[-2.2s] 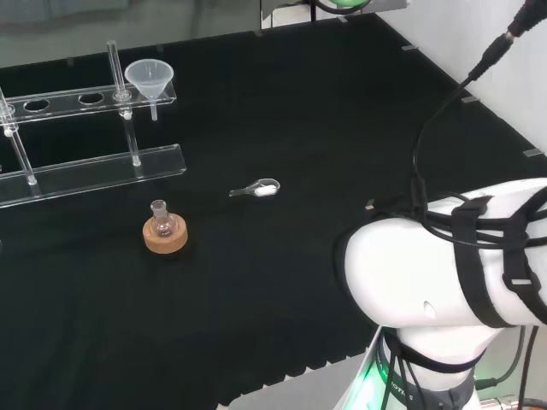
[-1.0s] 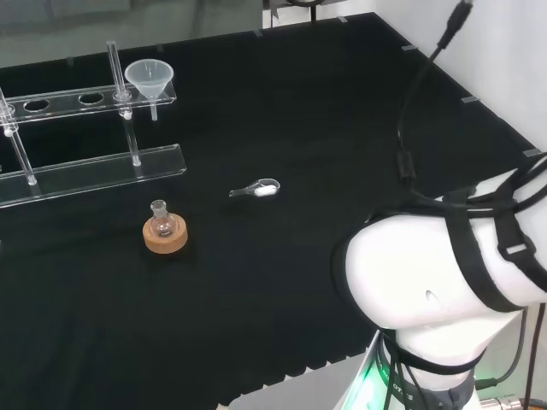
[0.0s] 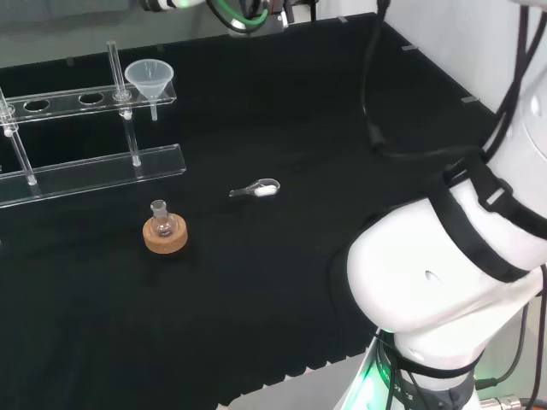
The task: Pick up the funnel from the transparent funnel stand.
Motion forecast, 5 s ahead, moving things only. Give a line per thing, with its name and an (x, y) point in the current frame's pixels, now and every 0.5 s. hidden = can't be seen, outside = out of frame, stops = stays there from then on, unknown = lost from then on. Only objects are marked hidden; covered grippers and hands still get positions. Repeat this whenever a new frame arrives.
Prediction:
robot's hand: outside outside outside (112, 11) (113, 26) (118, 43) (115, 43) (111, 57) (113, 69) (121, 66) (132, 69)

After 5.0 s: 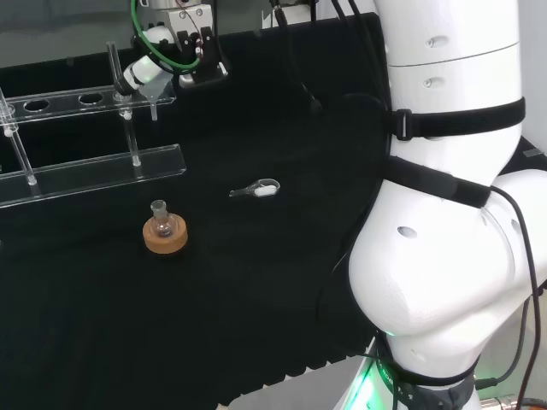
translucent plastic funnel: (150, 82) (150, 82) (150, 82) (150, 83) (150, 84) (151, 84) (151, 87) (151, 88) (151, 81) (150, 69) (147, 50)
robot's hand: (132, 69) (126, 76) (127, 81) (130, 81) (138, 85) (141, 86) (142, 89) (144, 90) (148, 83) (138, 71) (138, 51)

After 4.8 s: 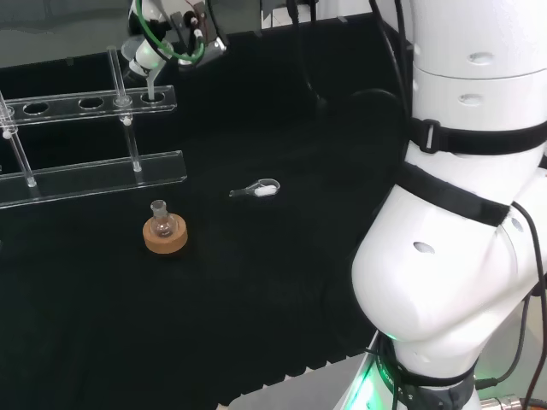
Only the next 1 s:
translucent plastic funnel: (147, 57) (148, 40) (158, 32)
robot's hand: (137, 58) (140, 45) (150, 40)

